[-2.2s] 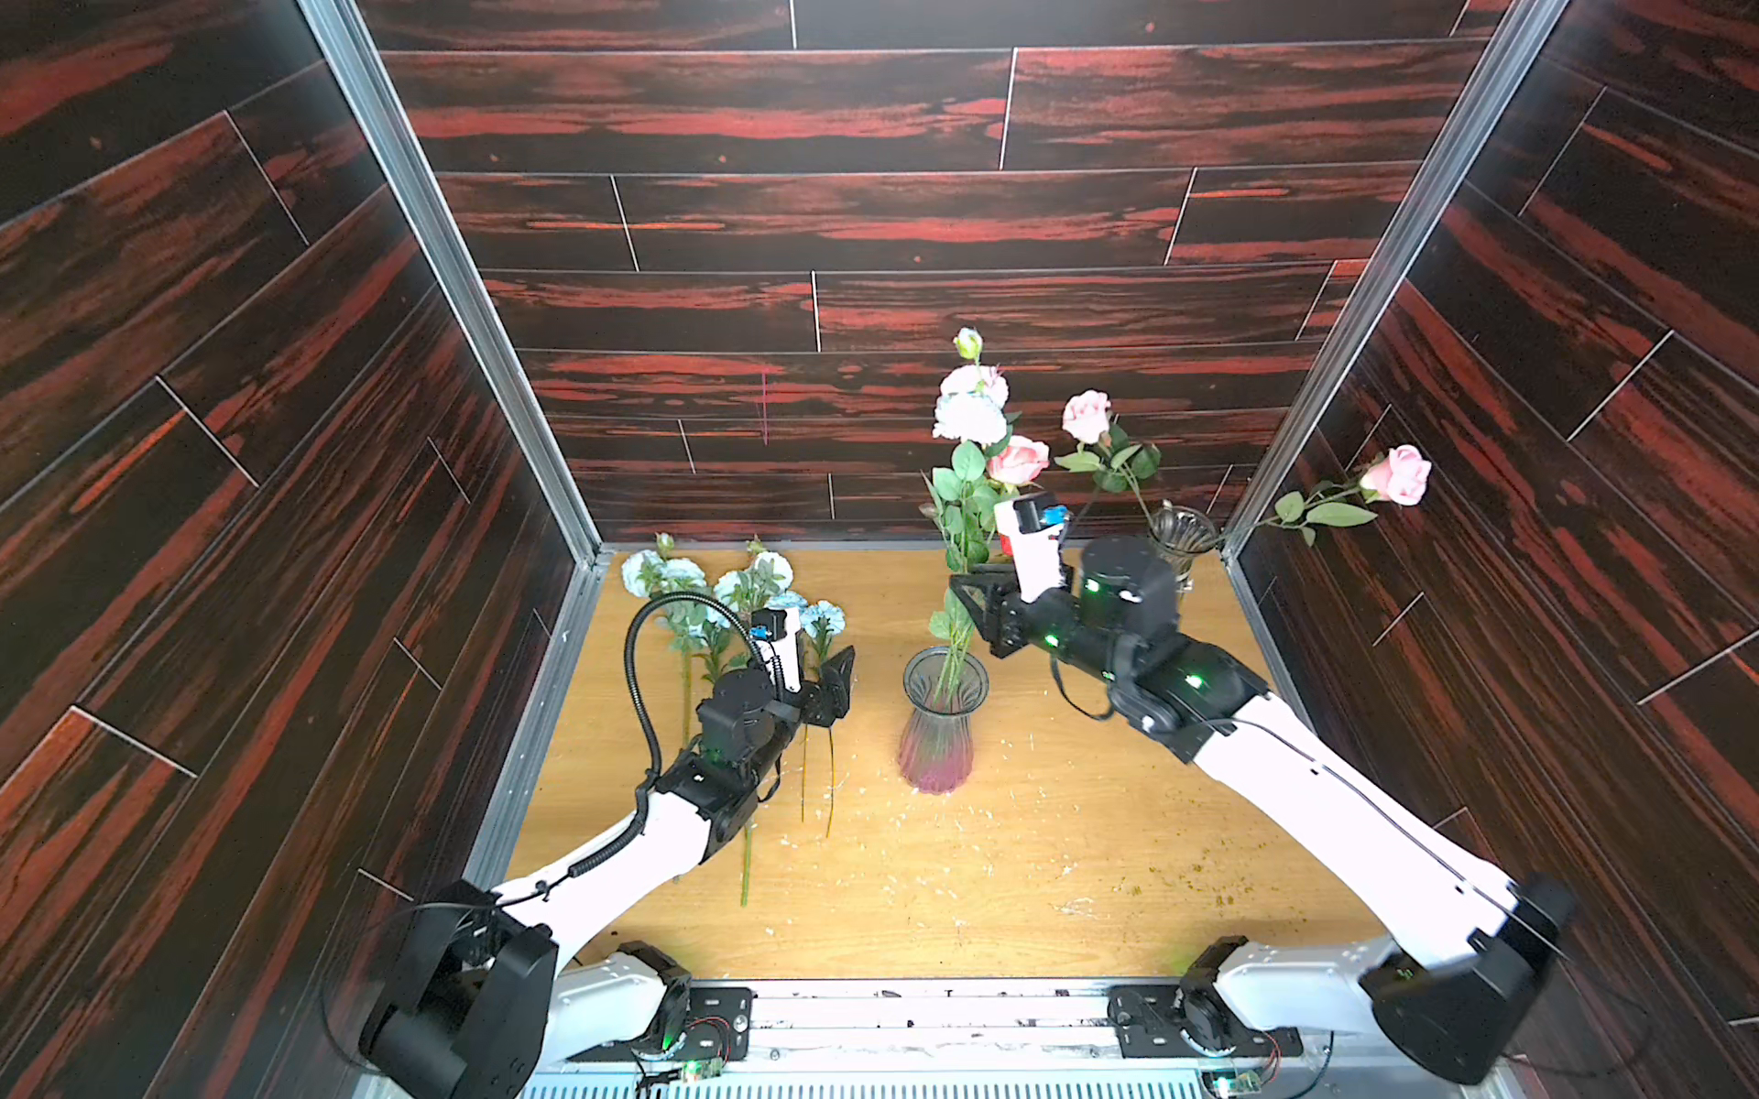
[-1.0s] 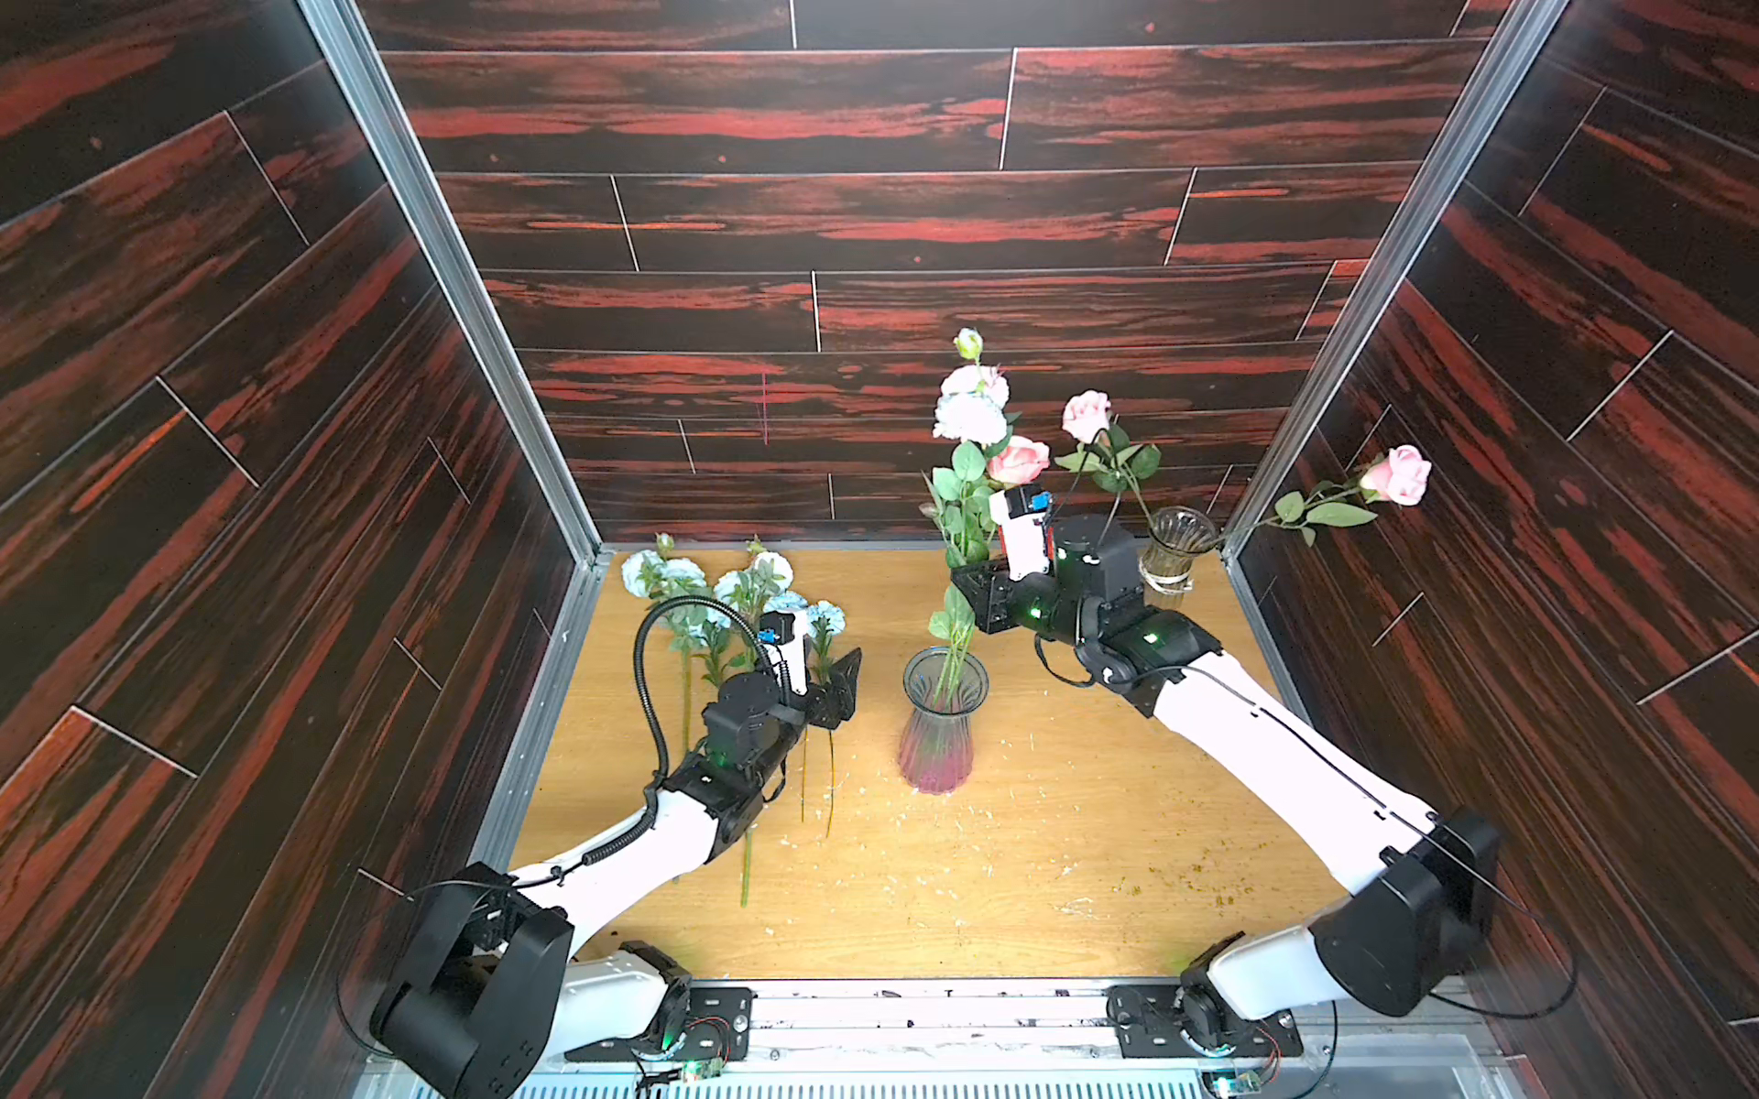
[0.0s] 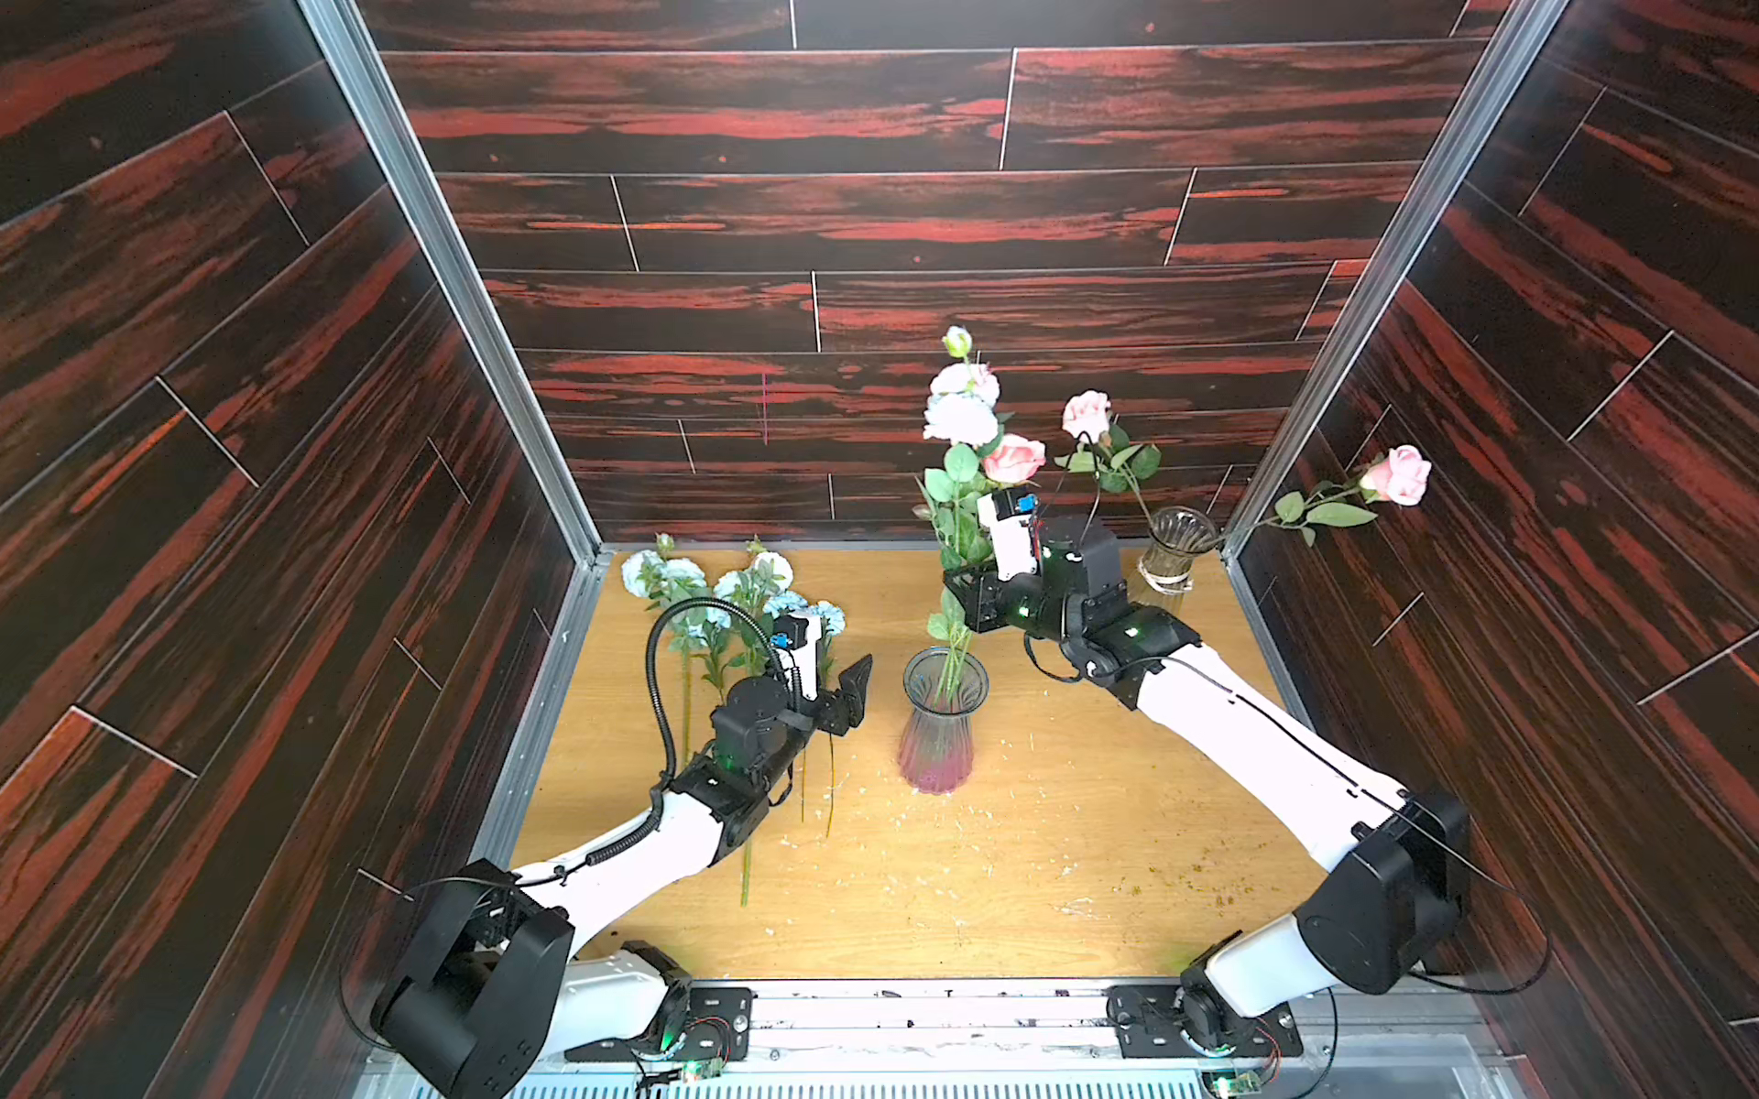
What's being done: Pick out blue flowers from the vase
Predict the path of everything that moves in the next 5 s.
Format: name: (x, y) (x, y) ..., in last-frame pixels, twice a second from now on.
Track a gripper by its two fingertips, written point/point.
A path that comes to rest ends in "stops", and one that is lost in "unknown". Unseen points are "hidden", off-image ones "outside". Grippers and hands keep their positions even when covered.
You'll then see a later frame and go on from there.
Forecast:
pale blue-white flower stem: (956, 492) (958, 484) (945, 492) (924, 494) (926, 492) (926, 492) (922, 492) (937, 464) (970, 376) (1031, 325) (1073, 327)
red rose: (973, 613) (971, 613) (971, 614) (993, 624) (1002, 629) (1012, 631) stops
robot's right gripper: (946, 574)/(953, 573) (948, 566)/(952, 565) (942, 571)/(953, 567) (943, 573)/(956, 569) (931, 577)/(951, 571) (919, 582)/(937, 577) (920, 581)/(925, 580) (929, 564)/(932, 563) (947, 501)/(951, 499) (978, 494)/(981, 492) (981, 523)/(984, 520)

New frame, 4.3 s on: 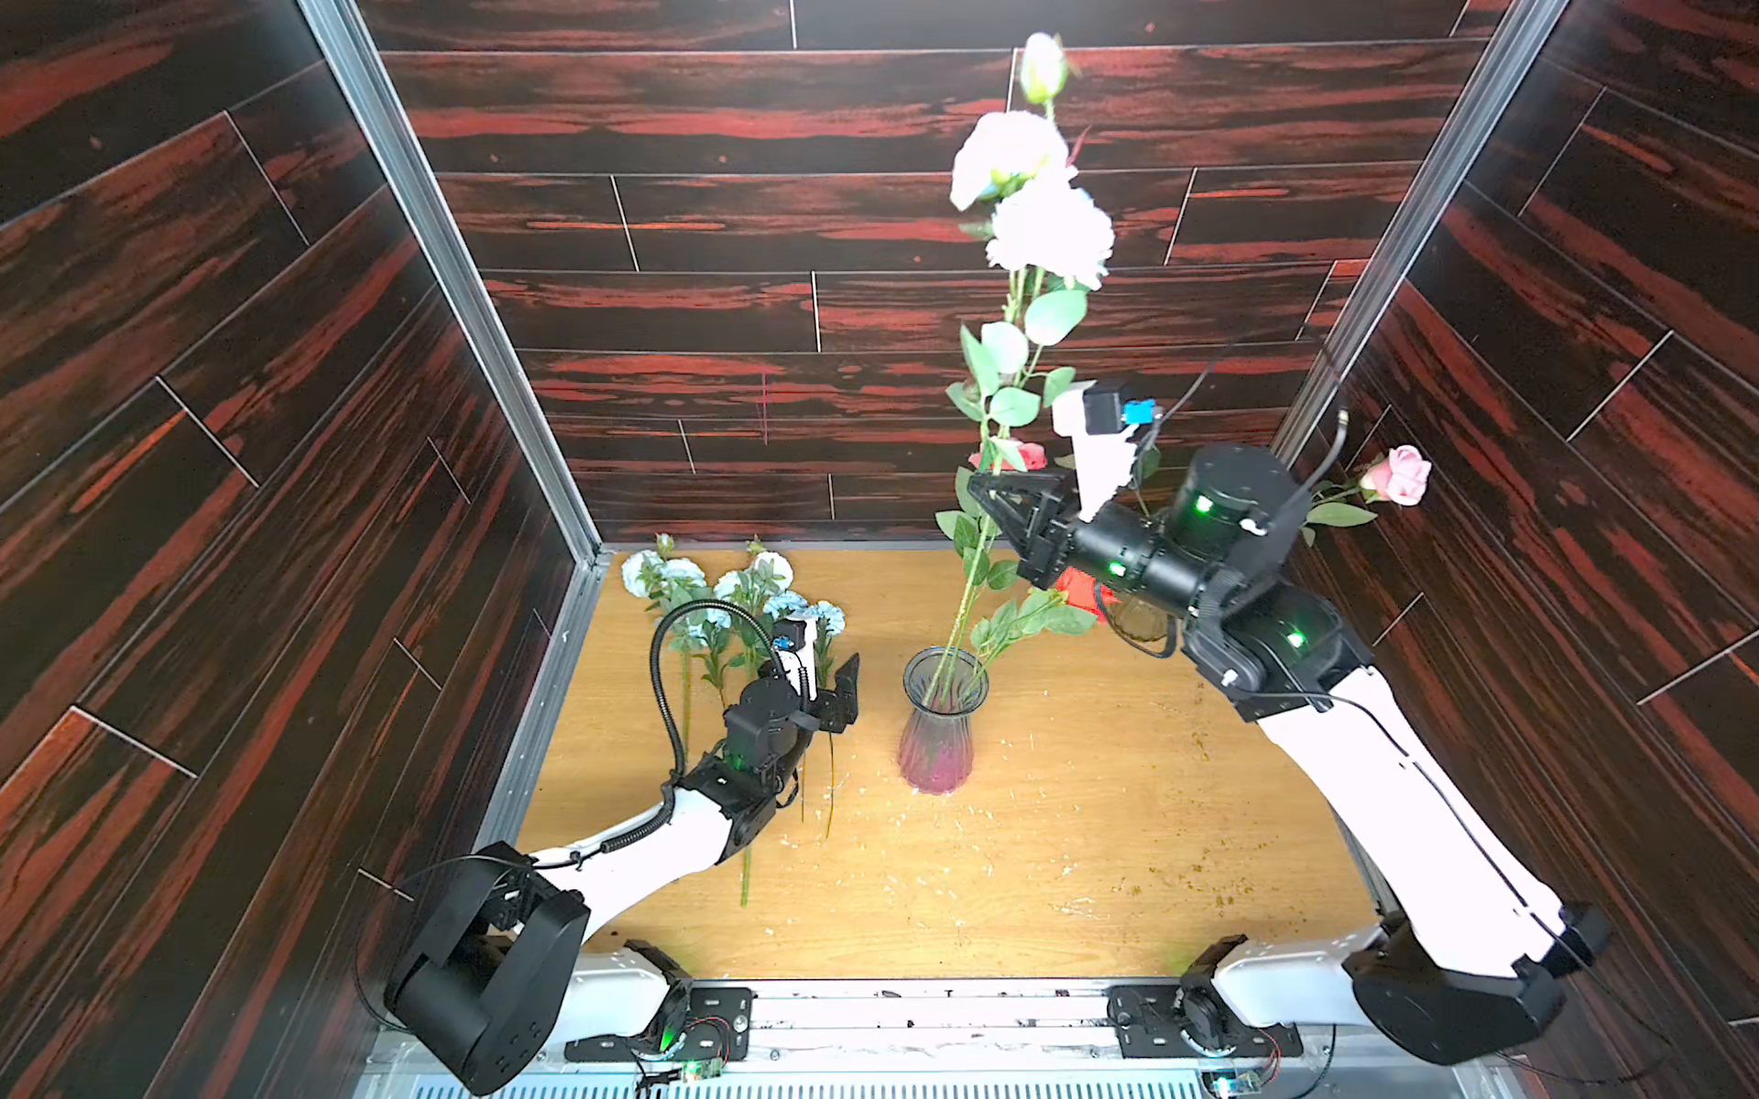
pale blue-white flower stem: (1017, 324) (1059, 327) (1102, 329) (953, 428) (897, 462) (869, 488) (849, 495) (838, 497) (835, 497) (830, 497) (781, 535)
robot's left gripper: (807, 651)/(856, 658) (798, 655)/(847, 660) (790, 653)/(840, 657) (803, 598)/(863, 615) (858, 611)/(893, 648) (879, 616)/(894, 656) (884, 619)/(894, 649) (895, 634)/(900, 650) (892, 640)/(896, 651) (891, 640)/(891, 640) (860, 647)/(862, 649)
robot's right gripper: (971, 482)/(975, 479) (977, 512)/(980, 508) (1017, 525)/(1019, 522) (934, 562)/(937, 559) (903, 585)/(904, 583) (877, 601)/(878, 599) (864, 612)/(865, 609) (853, 616)/(854, 613) (851, 617)/(852, 614) (850, 618)/(850, 615) (890, 634)/(897, 595)

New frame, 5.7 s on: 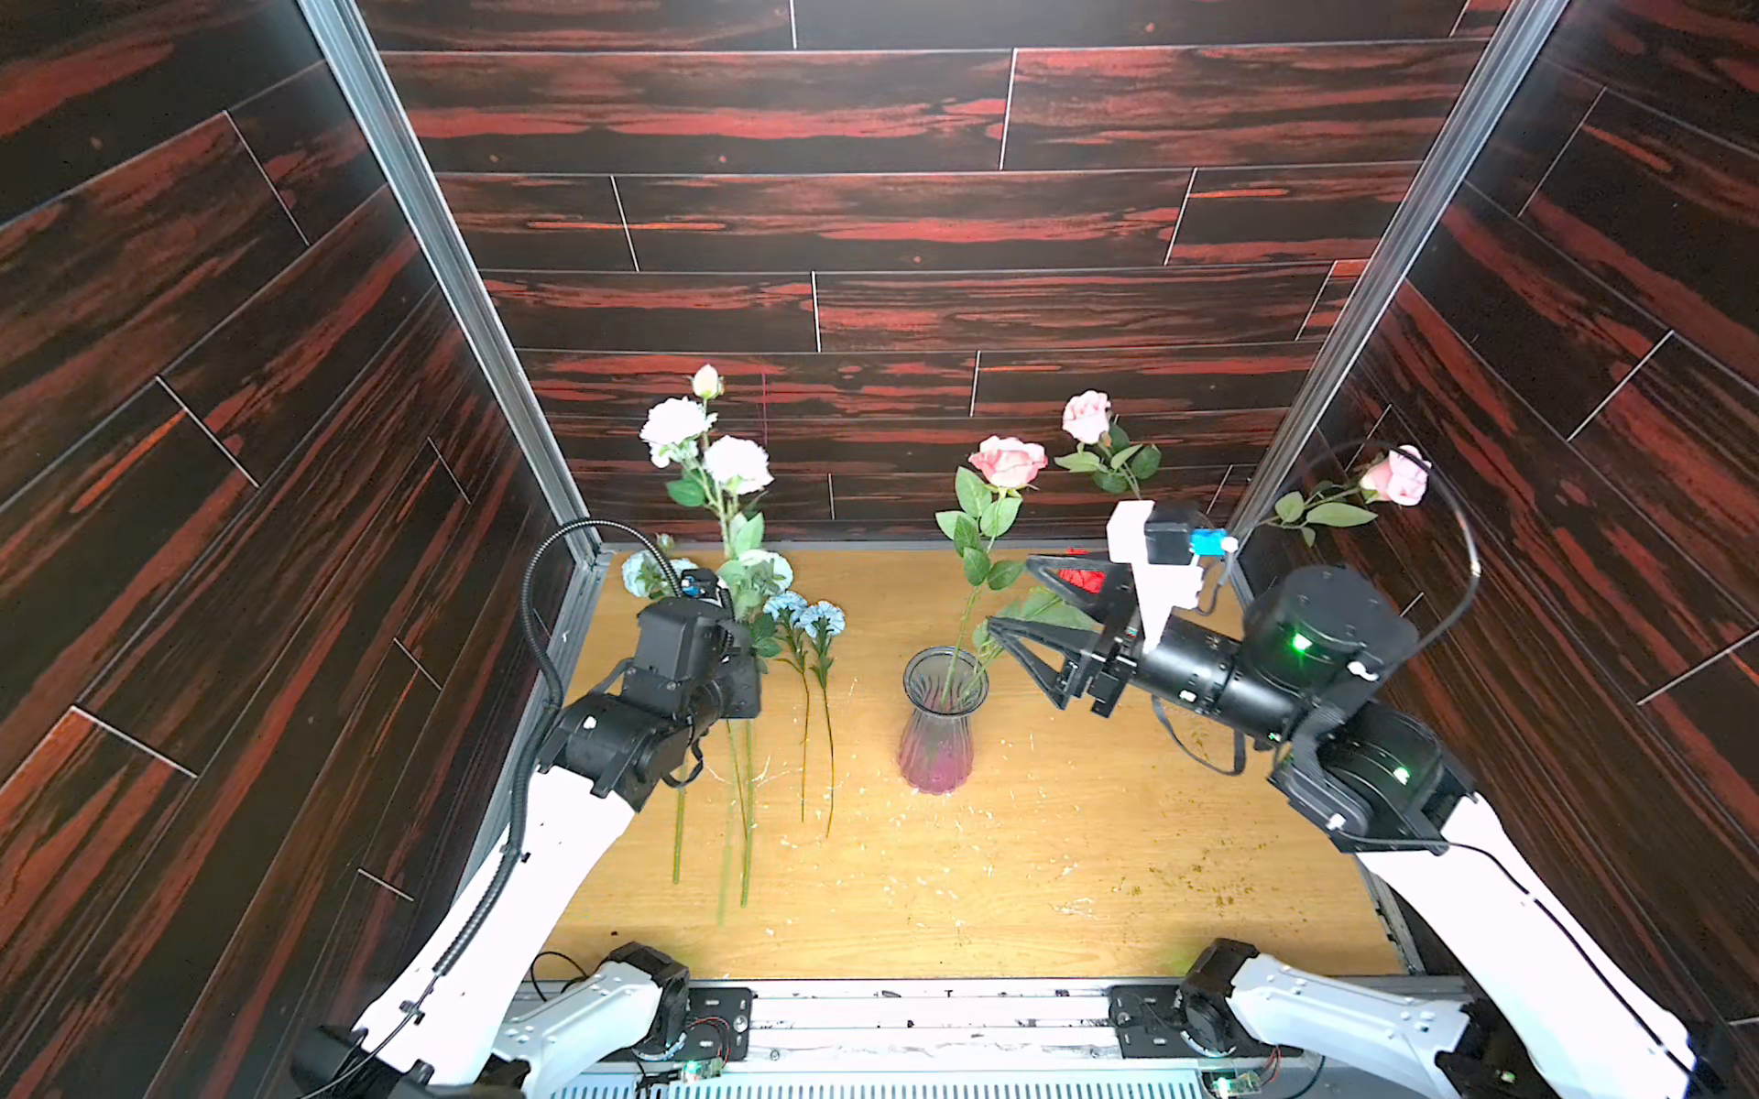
pale blue-white flower stem: (717, 585) (667, 614) (626, 643) (625, 668) stops
robot's left gripper: (734, 663)/(737, 663) (638, 677)/(641, 677) (633, 695)/(636, 695) (632, 705)/(635, 705) (659, 702)/(662, 701) (646, 703)/(676, 701) (673, 616)/(714, 613) (779, 588)/(823, 587) (801, 615)/(841, 620) (827, 634)/(864, 639) (822, 655)/(859, 660)
robot's right gripper: (990, 621)/(1025, 564) (1014, 612)/(1065, 560) (1037, 614)/(1093, 561) (1035, 615)/(1092, 562) (1034, 615)/(1091, 561) (1036, 615)/(1093, 562) (1033, 616)/(1089, 563) (1006, 601)/(1061, 556) (1053, 607)/(1121, 572) (988, 674)/(1030, 658) (962, 686)/(999, 677)

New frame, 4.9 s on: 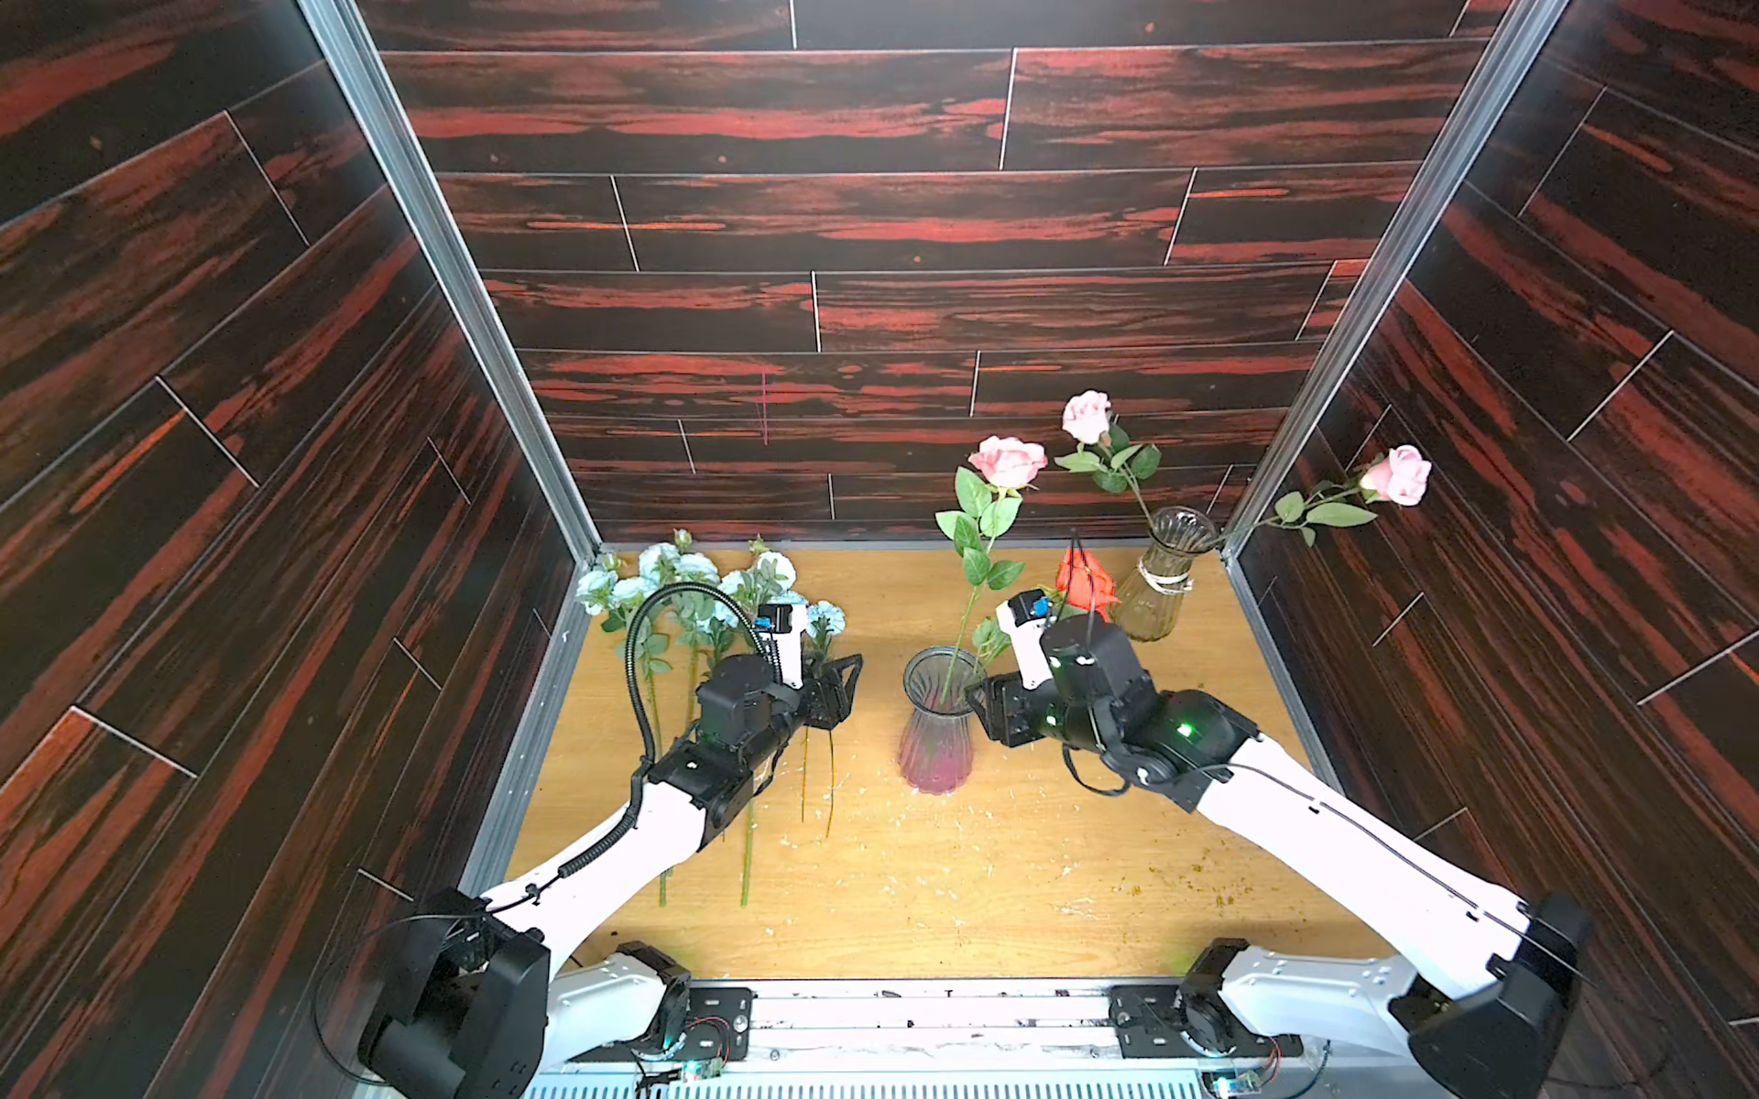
purple glass vase: (940, 723) (940, 723) (945, 714) (934, 714) (934, 714) (931, 713) (941, 703) (975, 673) (1015, 630) (1055, 588) (1055, 588)
pink rose: (981, 555) (981, 555) (1023, 569) (1011, 571) (1020, 574) (982, 559) (952, 542) (959, 517) (1006, 482) (1053, 448) (1059, 445)
red rose: (1020, 632) (1020, 632) (1036, 640) (1020, 637) (1020, 637) (1016, 636) (1026, 624) (1065, 597) (1117, 570) (1168, 544) (1215, 591)
robot's left gripper: (823, 654)/(860, 659) (820, 658)/(857, 665) (817, 664)/(854, 672) (822, 632)/(859, 639) (845, 651)/(878, 658) (844, 656)/(878, 665) (829, 664)/(865, 672) (814, 664)/(851, 672) (813, 662)/(850, 669) (812, 663)/(850, 670) (721, 660)/(786, 661)
robot's right gripper: (966, 693)/(1004, 683) (950, 650)/(983, 645) (957, 662)/(987, 658) (945, 675)/(976, 668) (971, 704)/(1005, 703) (954, 679)/(981, 681) (955, 666)/(960, 666) (1045, 622)/(1051, 623) (1100, 571)/(1105, 573) (1085, 549)/(1111, 558) (1101, 554)/(1146, 564)

